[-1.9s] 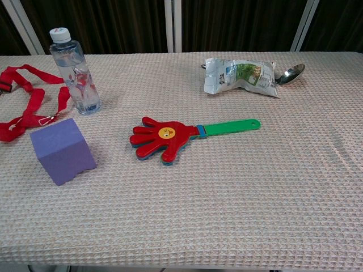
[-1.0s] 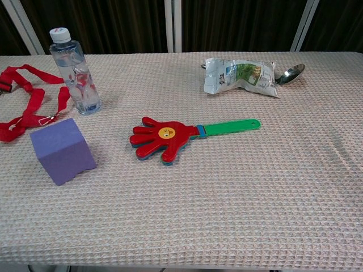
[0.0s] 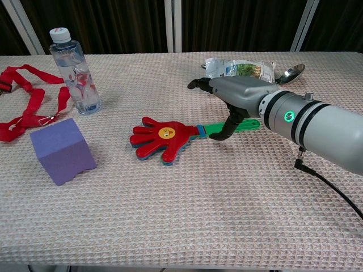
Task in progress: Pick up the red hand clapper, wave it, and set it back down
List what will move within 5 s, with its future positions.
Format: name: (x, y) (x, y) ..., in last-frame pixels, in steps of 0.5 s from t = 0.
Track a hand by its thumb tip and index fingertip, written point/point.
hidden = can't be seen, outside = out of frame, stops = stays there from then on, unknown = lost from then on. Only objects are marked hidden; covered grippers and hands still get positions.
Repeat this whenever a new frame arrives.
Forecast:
red hand clapper with green handle: (185, 134) (185, 134) (185, 134) (184, 134) (180, 125) (184, 98) (196, 57) hidden hidden (219, 67) hidden
right robot hand: (211, 137)/(189, 87) (201, 140)/(185, 110) (195, 141)/(185, 124) (192, 139)/(185, 124) (190, 128)/(183, 114) (194, 103)/(190, 89) (212, 62)/(212, 48) (245, 36)/(242, 20) (252, 12)/(241, 2) (236, 61)/(228, 46) outside

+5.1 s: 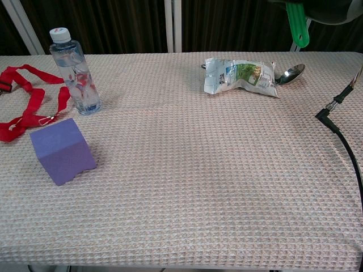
red hand clapper with green handle: hidden hidden hidden (290, 40) hidden hidden hidden (286, 35) (255, 8) (214, 36) (209, 96)
right robot hand: outside outside (286, 11)/(284, 6) (303, 43)/(301, 26) outside outside outside (295, 39)/(303, 23) (260, 20)/(264, 8) (222, 49)/(225, 37) (219, 100)/(215, 86)

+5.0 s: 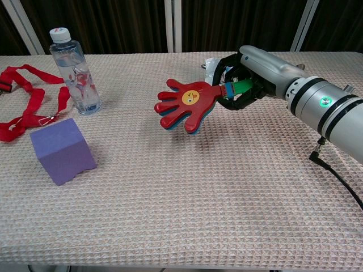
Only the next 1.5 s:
red hand clapper with green handle: (209, 96) (184, 94) (170, 110) (172, 127)
right robot hand: (219, 100)/(215, 86) (192, 100)/(191, 86) (176, 109)/(179, 76) (176, 113)/(183, 51)

